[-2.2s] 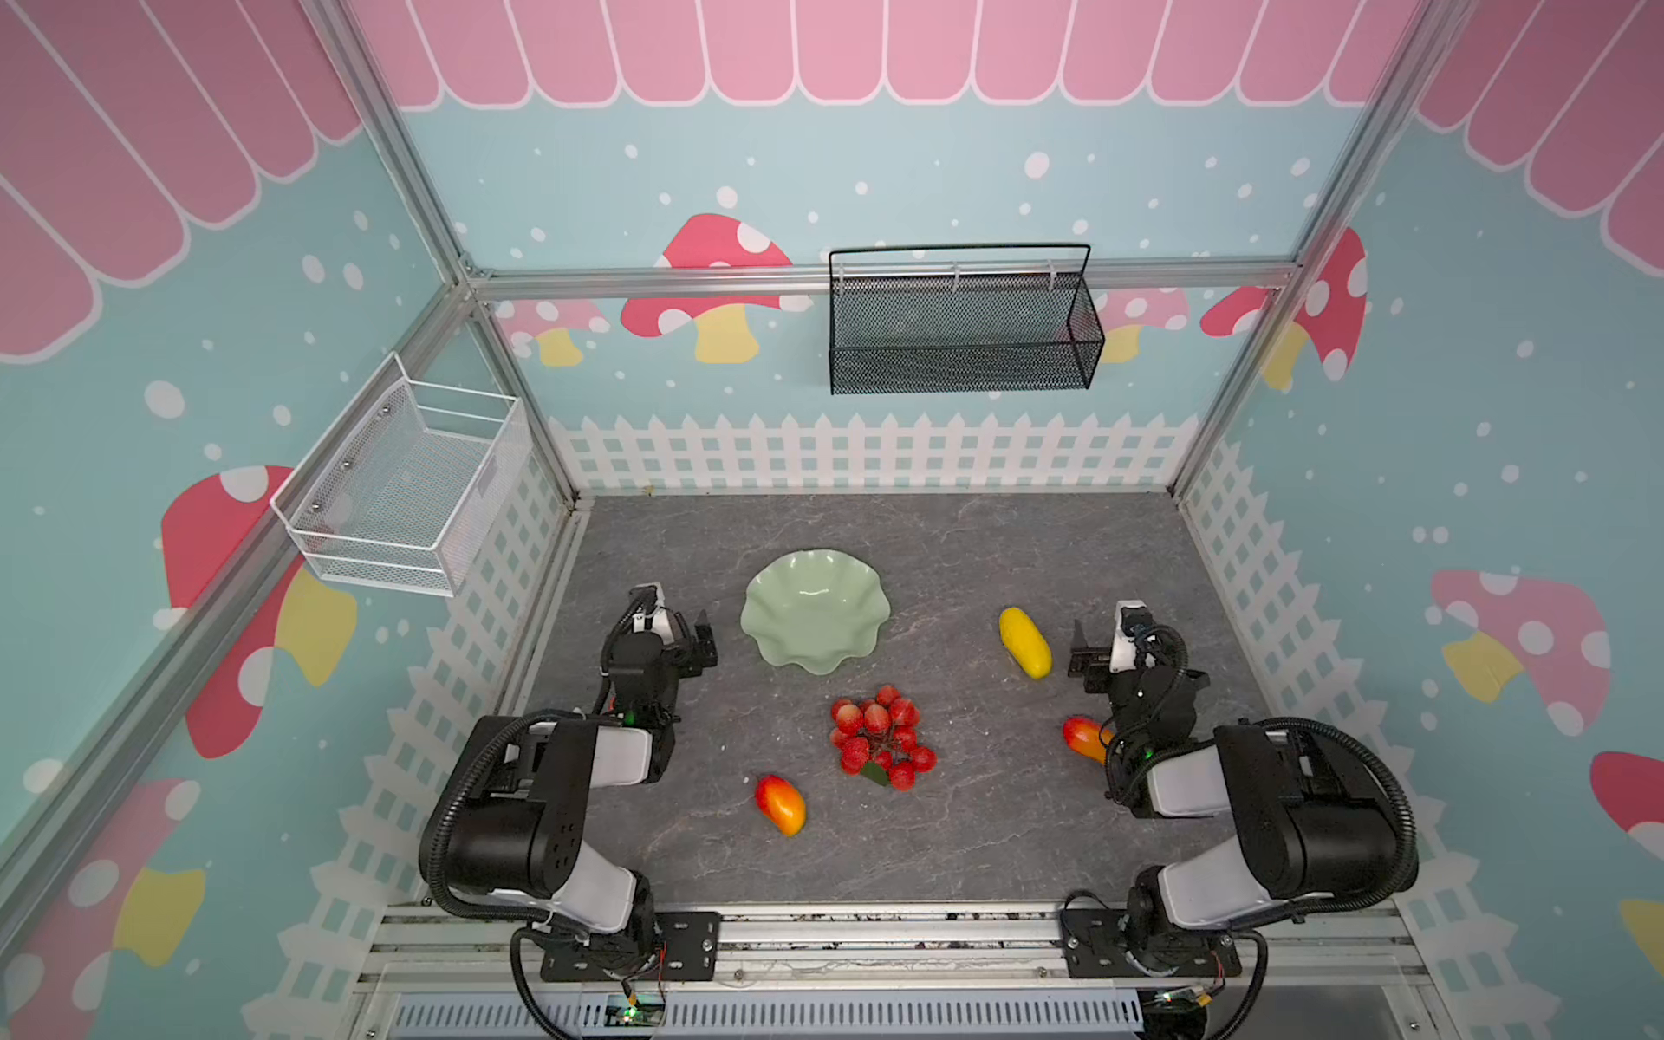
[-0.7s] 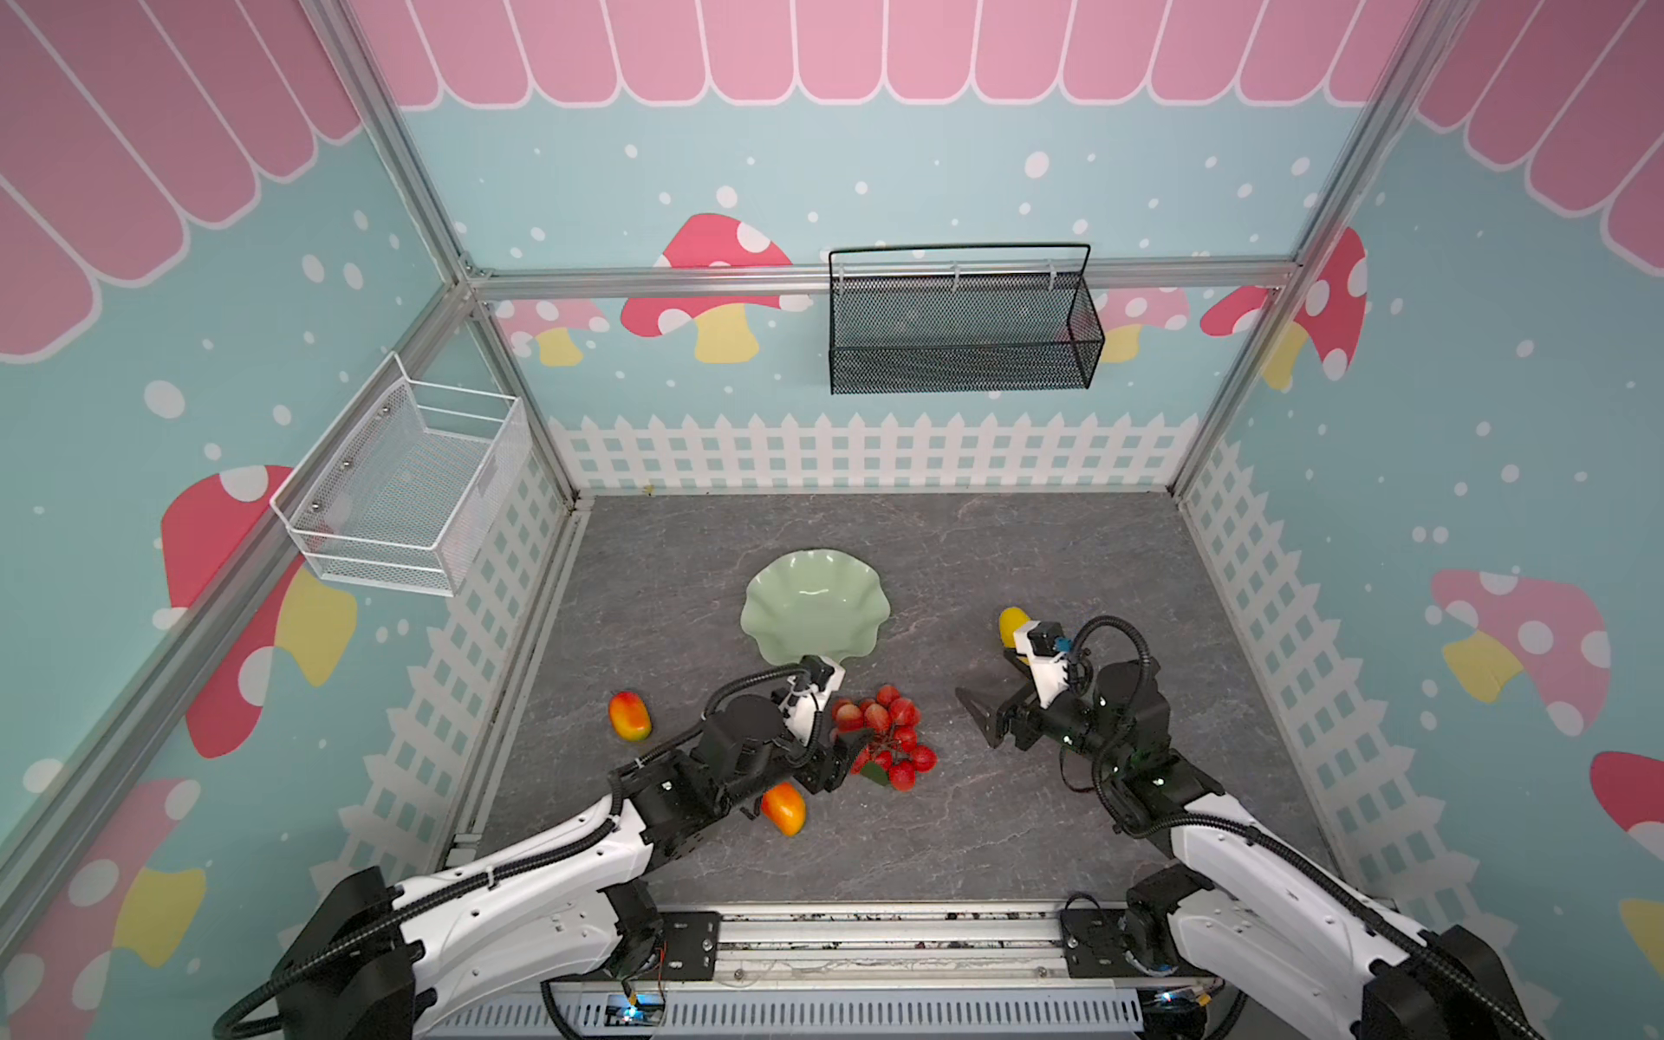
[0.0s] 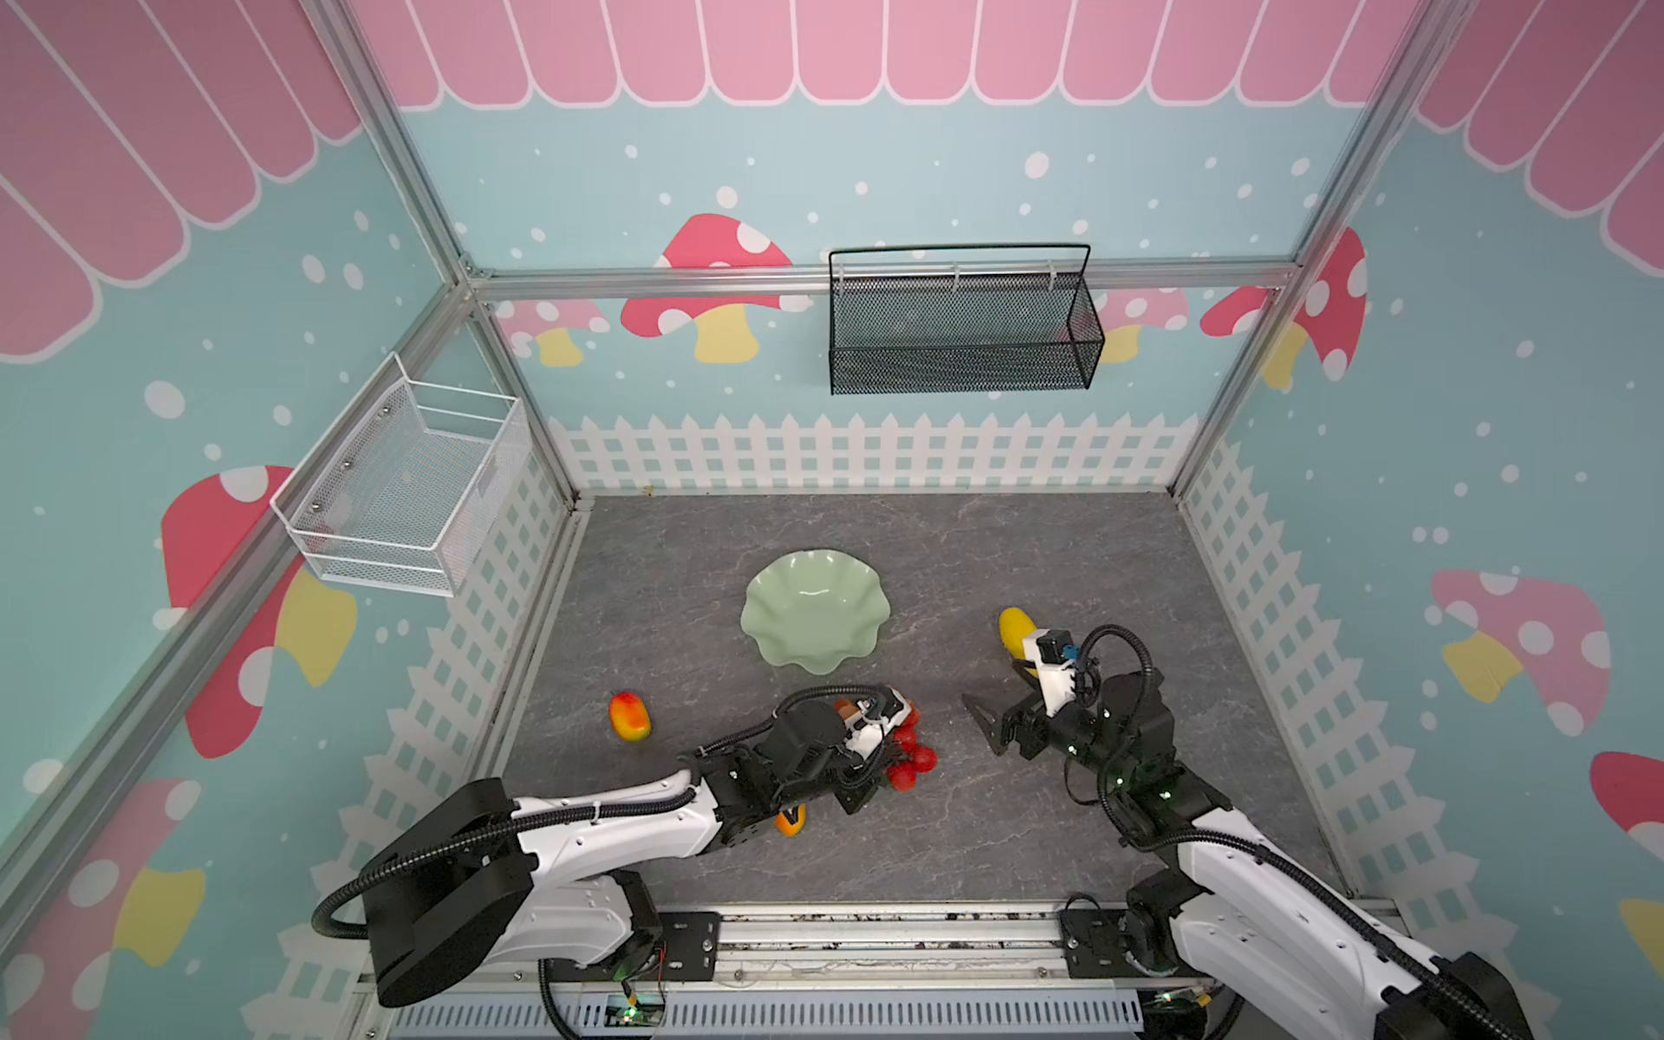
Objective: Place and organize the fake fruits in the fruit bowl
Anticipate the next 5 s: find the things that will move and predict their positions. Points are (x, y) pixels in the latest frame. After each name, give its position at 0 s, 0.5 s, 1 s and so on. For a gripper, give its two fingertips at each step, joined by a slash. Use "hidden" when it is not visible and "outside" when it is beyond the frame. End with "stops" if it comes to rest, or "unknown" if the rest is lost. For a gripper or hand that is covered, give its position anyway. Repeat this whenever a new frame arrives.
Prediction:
bunch of red lychees: (881, 736) (889, 682) (853, 595) (823, 586) (811, 619) stops
small red-yellow mango: (629, 712) (629, 712) hidden hidden hidden hidden hidden (632, 718) hidden (736, 569) hidden
robot's left gripper: (891, 740)/(901, 754) (905, 666)/(906, 668) (855, 519)/(857, 520) (836, 535)/(838, 536) (814, 537)/(845, 544) (620, 658)/(666, 637) (599, 713)/(642, 687) (614, 727)/(651, 702) (638, 711)/(664, 696) (743, 585)/(770, 584) (768, 594)/(794, 594)
robot's right gripper: (964, 696)/(1008, 668) (955, 632)/(1003, 606) (936, 618)/(979, 586) (930, 624)/(971, 591) (931, 629)/(972, 595) (903, 670)/(932, 627) (883, 704)/(904, 653) (880, 708)/(901, 659) (884, 701)/(907, 653) (920, 664)/(952, 632) (929, 664)/(962, 631)

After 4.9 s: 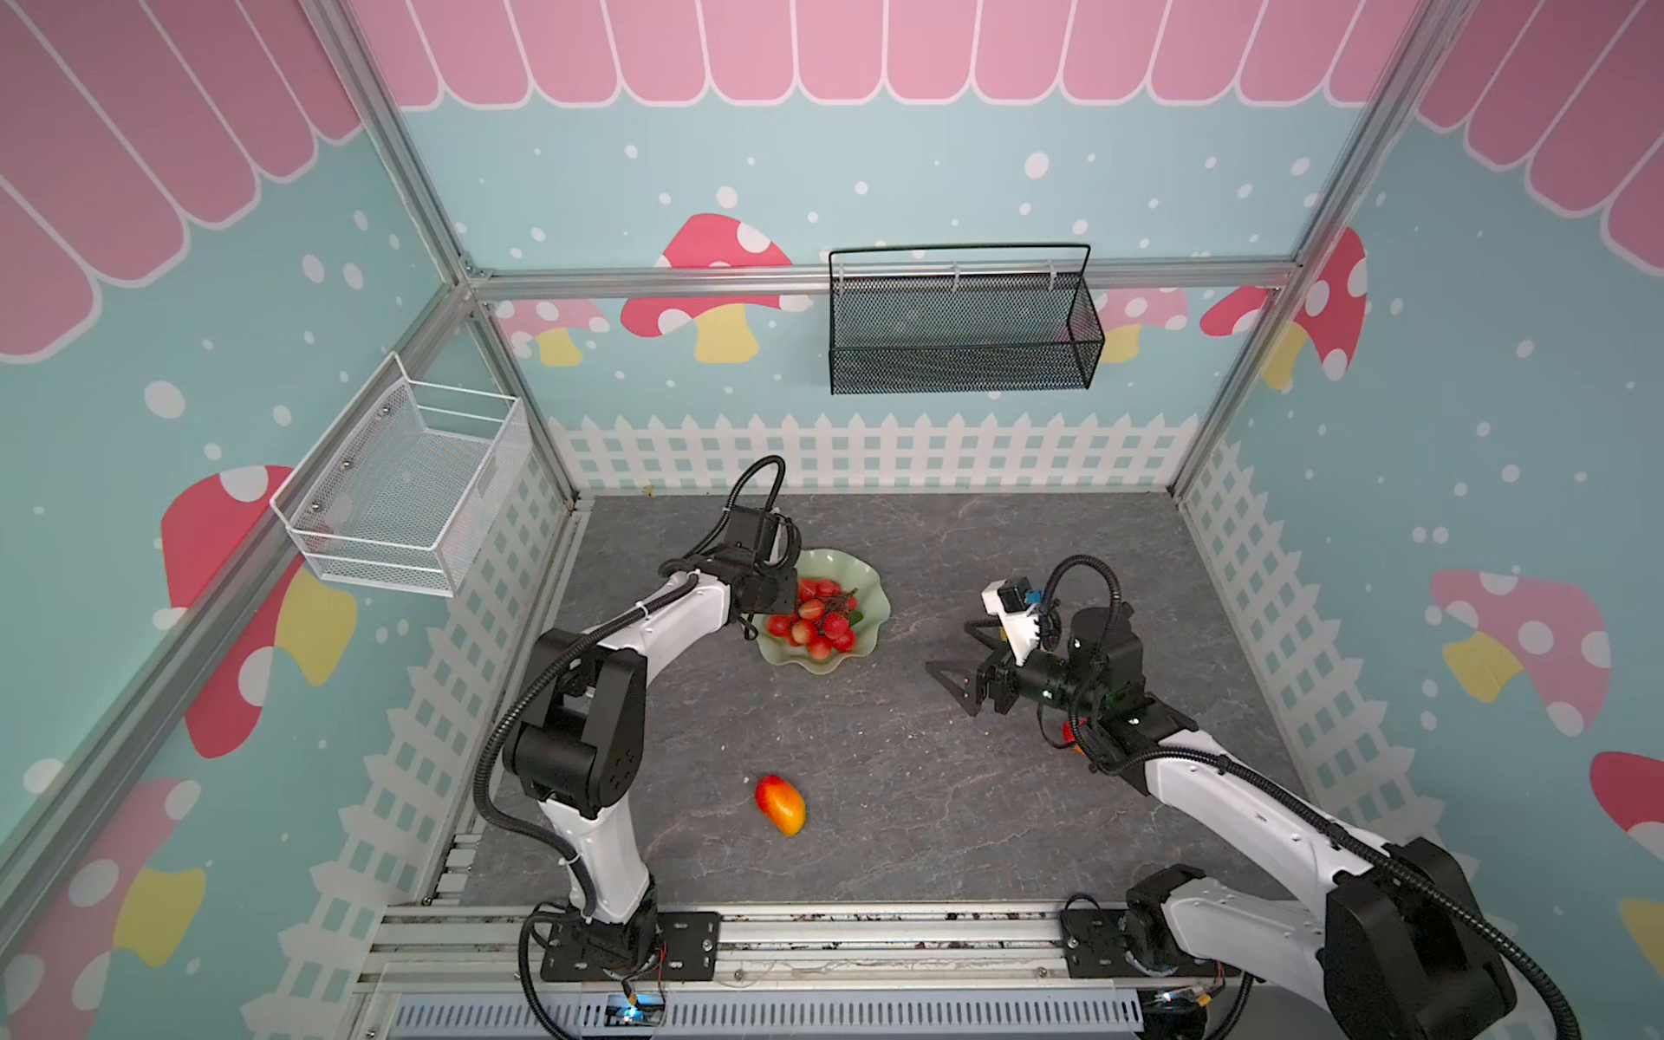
red-orange mango: (780, 803) (780, 803) (780, 803) (780, 803) (780, 803) (775, 741) (775, 667) (782, 638) (785, 632) (785, 632) hidden
robot's left gripper: (768, 591)/(793, 592) (760, 594)/(795, 596) (759, 664)/(806, 663) (747, 812)/(797, 798) (763, 811)/(805, 796) (778, 779)/(810, 771) (768, 629)/(798, 623) (782, 628)/(809, 624) (764, 625)/(818, 620) (837, 630)/(897, 656) (824, 638)/(886, 665)
robot's right gripper: (928, 664)/(961, 631) (928, 666)/(961, 634) (926, 679)/(957, 643) (903, 751)/(919, 703) (903, 760)/(919, 711) (895, 749)/(913, 703) (884, 707)/(911, 668) (891, 693)/(919, 657) (969, 634)/(1016, 627) (1003, 626)/(1050, 628) (1002, 631)/(1027, 630)

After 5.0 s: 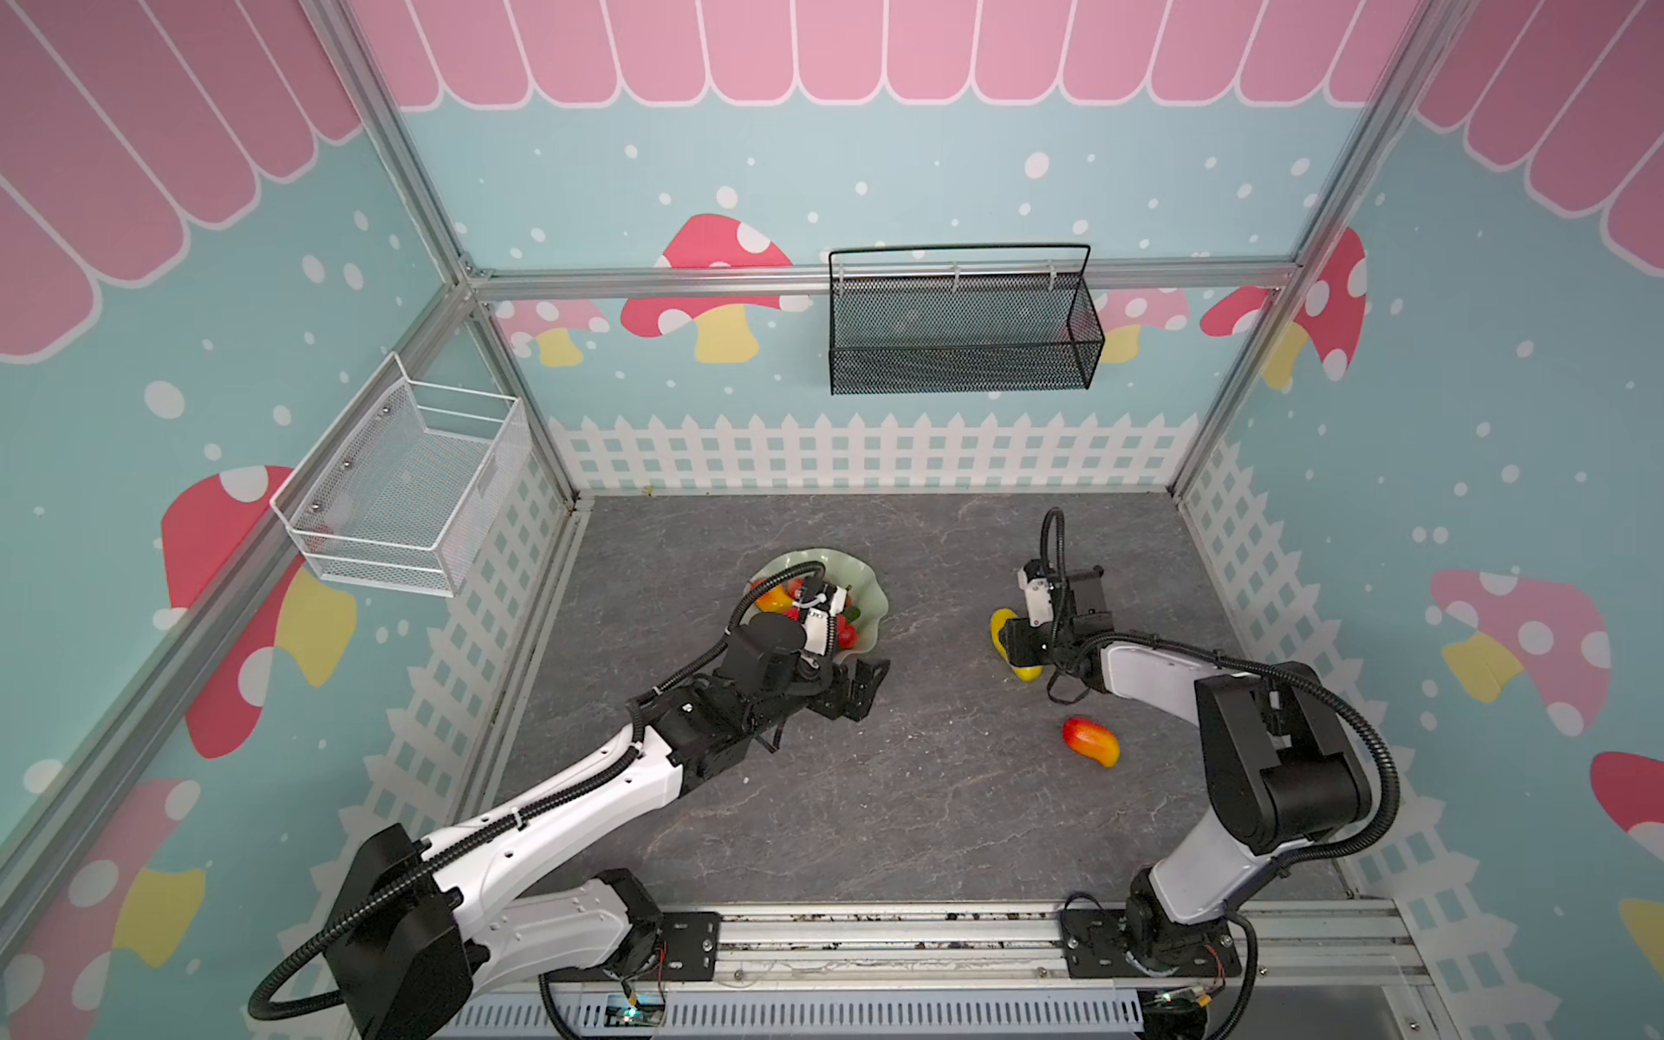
long yellow mango: (1017, 642) (927, 590) (866, 544) (847, 559) (842, 575) stops
red-orange mango: (1092, 741) (1092, 741) (1092, 741) (1092, 741) (1092, 741) (1092, 741) (1092, 741) (1089, 741) (1076, 738) (1061, 722) (1030, 695)
robot's left gripper: (824, 638)/(886, 665) (777, 620)/(845, 630) (740, 625)/(811, 629) (725, 631)/(797, 633) (720, 638)/(792, 639) (795, 648)/(858, 671) (887, 650)/(936, 688) (887, 650)/(935, 689) (886, 651)/(935, 688) (884, 650)/(934, 686) (846, 635)/(902, 658)
robot's right gripper: (1002, 631)/(1027, 630) (905, 573)/(923, 564) (853, 549)/(868, 540) (842, 556)/(857, 547) (836, 562)/(856, 550) (945, 569)/(988, 564) (1051, 700)/(1112, 725) (1049, 716)/(1109, 741) (1040, 721)/(1088, 740) (1035, 723)/(1072, 736) (1028, 710)/(1054, 716)

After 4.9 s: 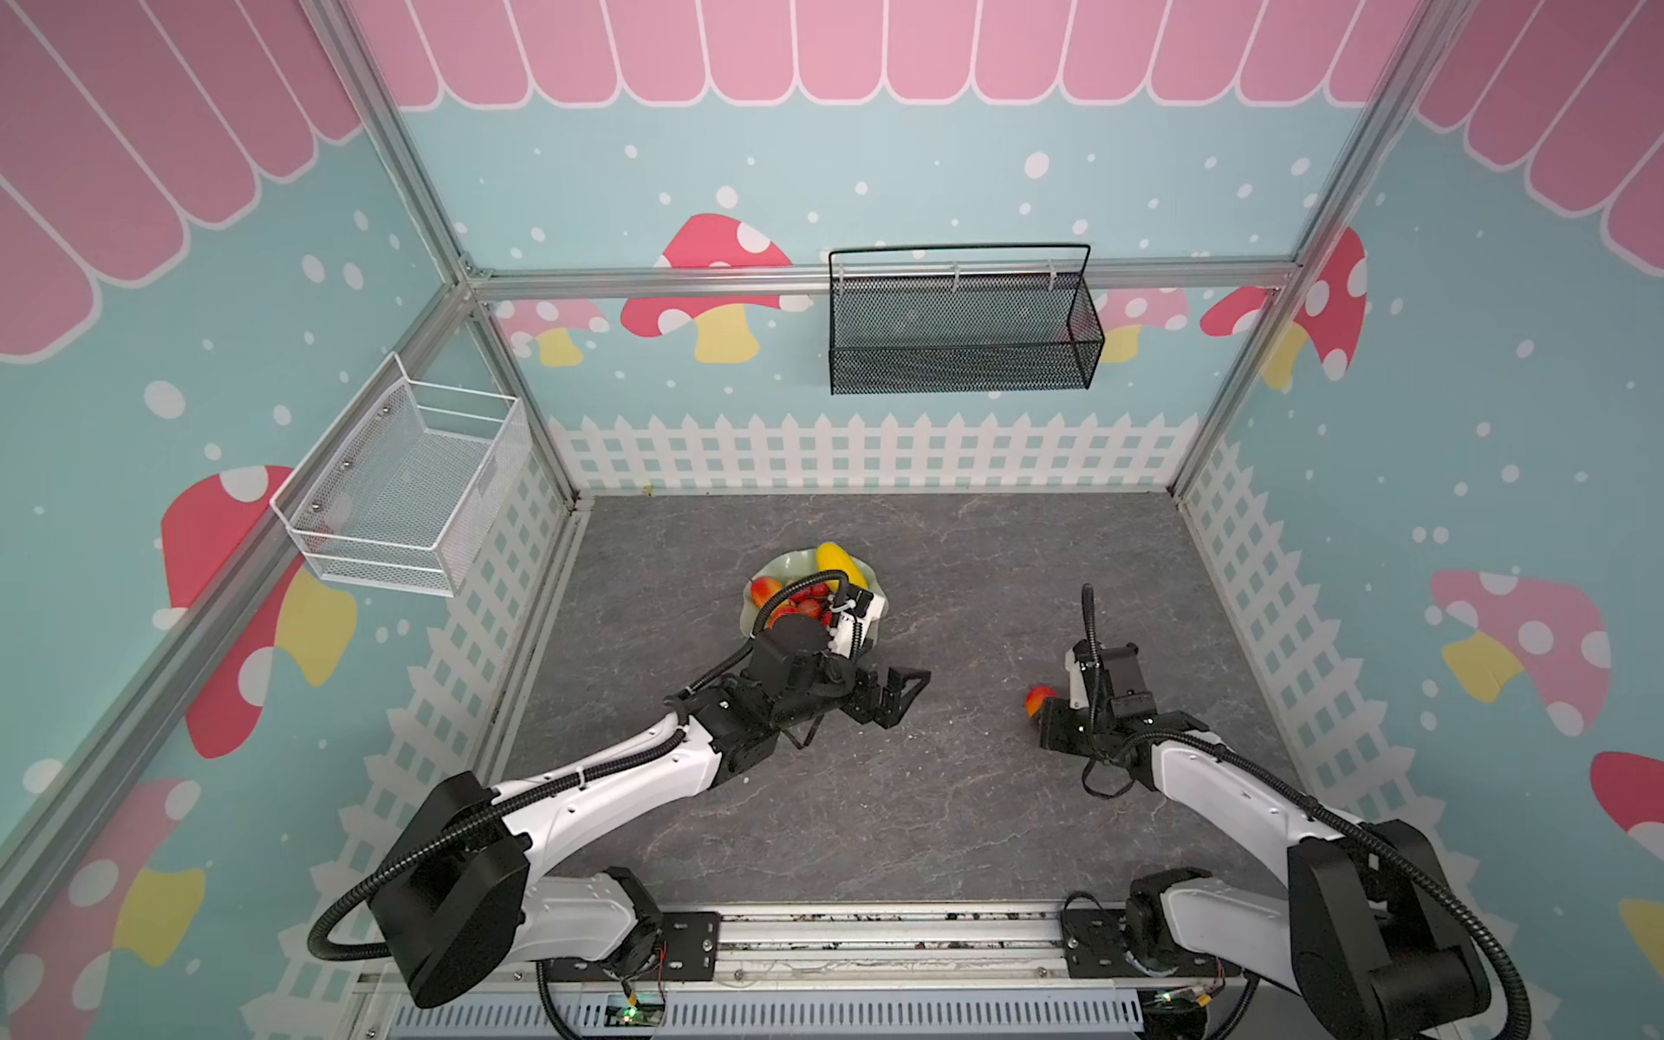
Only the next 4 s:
red-orange mango: (1050, 710) (975, 655) (842, 611) (835, 617) (849, 623) stops
robot's left gripper: (874, 644)/(927, 676) (745, 612)/(807, 612) (701, 646)/(765, 632) (685, 656)/(750, 640) (683, 658)/(748, 641) (676, 655)/(742, 638) (597, 673)/(662, 642) (615, 641)/(680, 622) (626, 625)/(692, 612)
robot's right gripper: (1034, 717)/(1061, 725) (966, 665)/(988, 660) (841, 624)/(857, 608) (835, 629)/(850, 612) (837, 638)/(859, 610) (861, 611)/(895, 572) (1071, 600)/(1130, 613) (1095, 618)/(1161, 628) (1076, 629)/(1141, 627)

